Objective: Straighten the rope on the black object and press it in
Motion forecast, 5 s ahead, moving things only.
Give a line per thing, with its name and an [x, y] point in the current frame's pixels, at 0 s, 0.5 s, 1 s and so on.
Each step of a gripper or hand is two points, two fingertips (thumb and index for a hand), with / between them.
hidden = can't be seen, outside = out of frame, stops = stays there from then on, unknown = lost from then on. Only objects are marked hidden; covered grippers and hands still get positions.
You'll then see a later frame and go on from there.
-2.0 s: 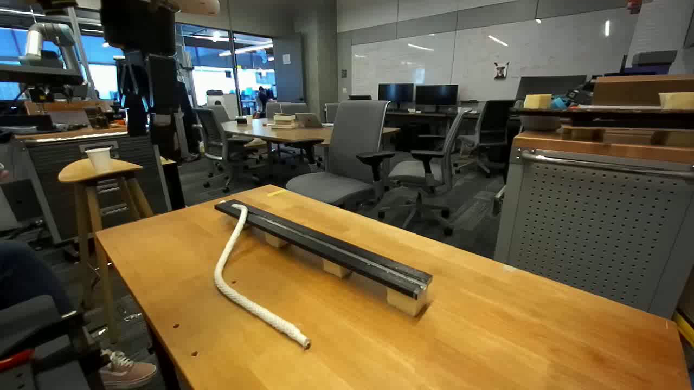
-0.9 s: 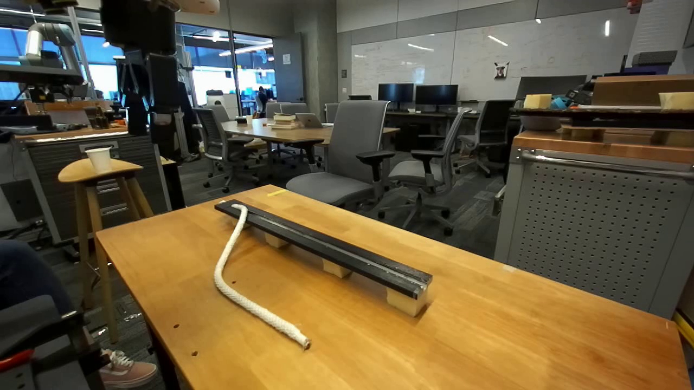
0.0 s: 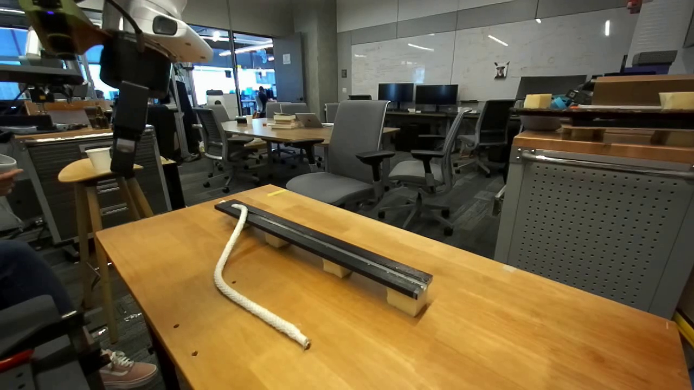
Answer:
human hand: [5, 164]/[22, 170] [3, 146]/[17, 153] [1, 146]/[8, 153] [2, 155]/[11, 161] [3, 164]/[14, 170] [4, 173]/[17, 180] outside outside outside outside [2, 163]/[9, 172]
gripper: [124, 171]/[122, 173] [132, 179]/[129, 178] [132, 179]/[129, 178] [132, 180]/[129, 179] [174, 185]/[179, 176] [218, 202]/[231, 188] [233, 218]/[256, 203] [241, 235]/[267, 216] [241, 236]/[267, 217] [236, 261]/[267, 240] [246, 289]/[281, 263]

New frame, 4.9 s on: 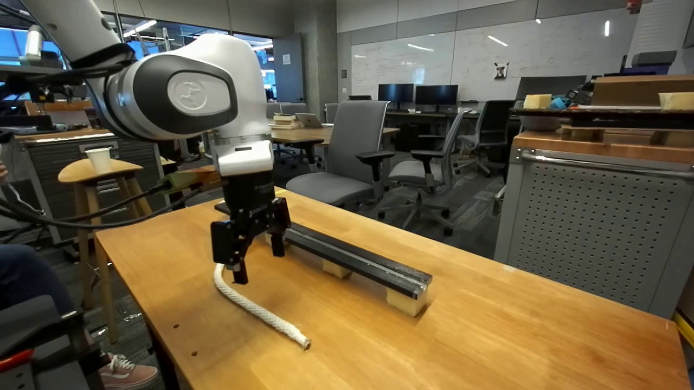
white rope: [230, 288] [230, 288] [230, 288] [230, 288] [231, 288] [235, 289] [237, 289] [241, 283] [259, 271] [274, 258] [284, 244]
human hand: [1, 163]/[7, 170] [5, 165]/[17, 176] [11, 170]/[21, 182] [14, 177]/[25, 188] [15, 179]/[26, 190] [13, 176]/[23, 187] [3, 159]/[13, 171] [2, 141]/[11, 149] [10, 131]/[24, 134] [11, 113]/[29, 119] [10, 97]/[29, 108]
gripper: [244, 281]/[278, 256] [253, 311]/[290, 283] [263, 321]/[301, 294] [277, 332]/[316, 304] [281, 340]/[317, 316] [302, 336]/[314, 327] [308, 336]/[312, 333] [315, 316]/[319, 313] [323, 276]/[327, 273] [342, 242]/[345, 239] [348, 222]/[352, 218]

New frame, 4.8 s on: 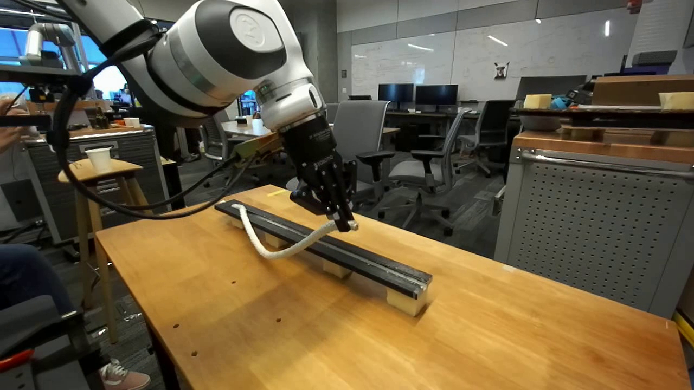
white rope: [282, 249] [288, 235] [294, 225] [297, 222] [299, 220] [301, 221] [305, 220] [310, 216] [311, 229] [313, 234] [314, 236]
human hand: [10, 100]/[27, 109] [10, 94]/[33, 107] [17, 93]/[37, 107] [23, 97]/[46, 110] [28, 101]/[56, 113] [34, 107]/[66, 117] [45, 109]/[73, 115] [52, 118]/[78, 123] [56, 130]/[79, 141] [52, 145]/[75, 154] [54, 156]/[76, 164]
gripper: [347, 231]/[351, 227] [350, 206]/[354, 203] [352, 188]/[357, 185] [354, 179]/[358, 175] [358, 165]/[362, 162] [357, 170]/[361, 167] [366, 174]/[370, 171] [379, 167]/[382, 163] [379, 191]/[382, 187] [379, 221]/[383, 217] [383, 246]/[387, 243]

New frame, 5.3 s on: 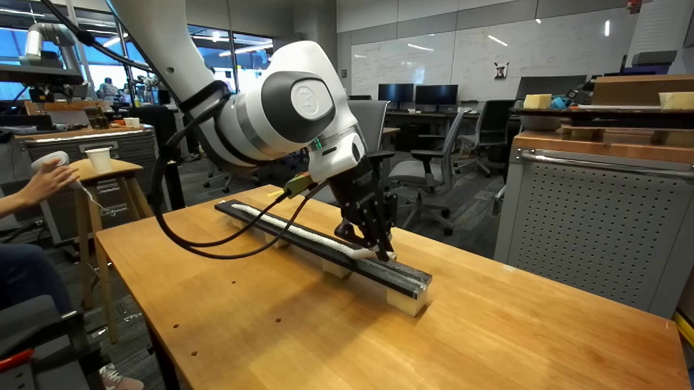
human hand: [56, 160]/[78, 169] [65, 162]/[85, 172] [70, 167]/[90, 176] [72, 169]/[92, 179] [66, 165]/[86, 175] [44, 142]/[64, 151] [16, 127]/[35, 129] outside outside outside outside
gripper: [385, 259]/[389, 256] [389, 264]/[393, 261] [401, 266]/[405, 262] [406, 280]/[409, 277] [406, 282]/[418, 267] [400, 279]/[424, 249] [378, 243]/[395, 215] [316, 232]/[327, 209] [246, 244]/[253, 224] [202, 252]/[202, 235] [202, 252]/[201, 235]

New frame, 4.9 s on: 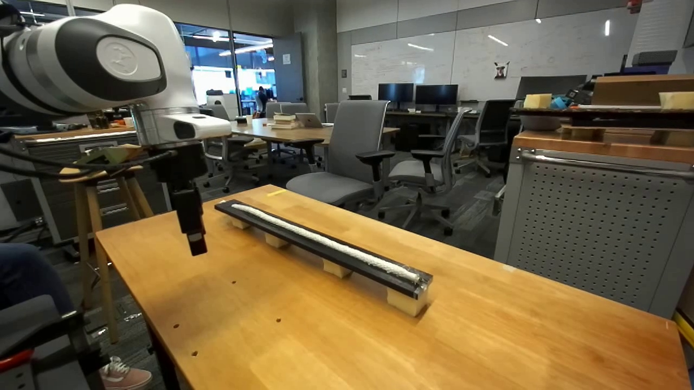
human hand: outside outside [22, 128]/[40, 133] [22, 127]/[42, 133] [18, 125]/[37, 129] [15, 121]/[33, 128] [15, 114]/[35, 127] [10, 121]/[28, 132] [5, 126]/[18, 137] [2, 132]/[9, 142] [2, 136]/[8, 147]
gripper: [202, 252]/[201, 235] [207, 235]/[202, 224] [226, 182]/[213, 180] [260, 177]/[245, 176] [269, 174]/[254, 170] [253, 175]/[235, 171] [242, 179]/[226, 175] [243, 182]/[233, 177] [245, 189]/[242, 186] [243, 195]/[243, 195] [237, 203]/[237, 203]

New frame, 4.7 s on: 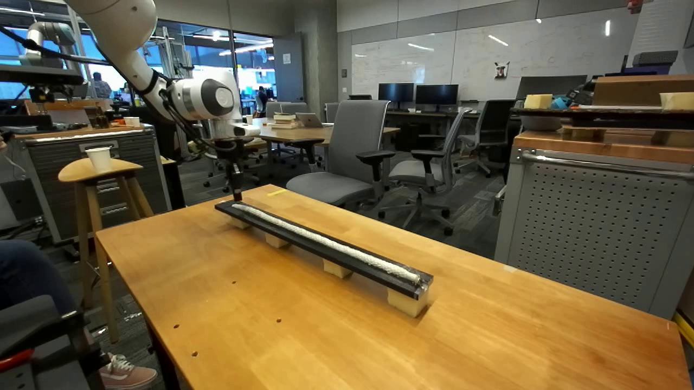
human hand: [1, 135]/[5, 144] [3, 137]/[9, 149] [4, 138]/[14, 154] [5, 144]/[15, 161] [3, 134]/[14, 144] [3, 133]/[15, 145] [3, 133]/[14, 145] [3, 134]/[13, 146] [4, 145]/[15, 164] [4, 146]/[15, 166] [3, 138]/[13, 154]
gripper: [240, 200]/[240, 200] [237, 204]/[237, 204] [239, 204]/[239, 204] [239, 210]/[239, 210] [242, 207]/[241, 207] [255, 202]/[255, 202] [256, 206]/[256, 206] [254, 207]/[254, 207] [252, 212]/[252, 212] stops

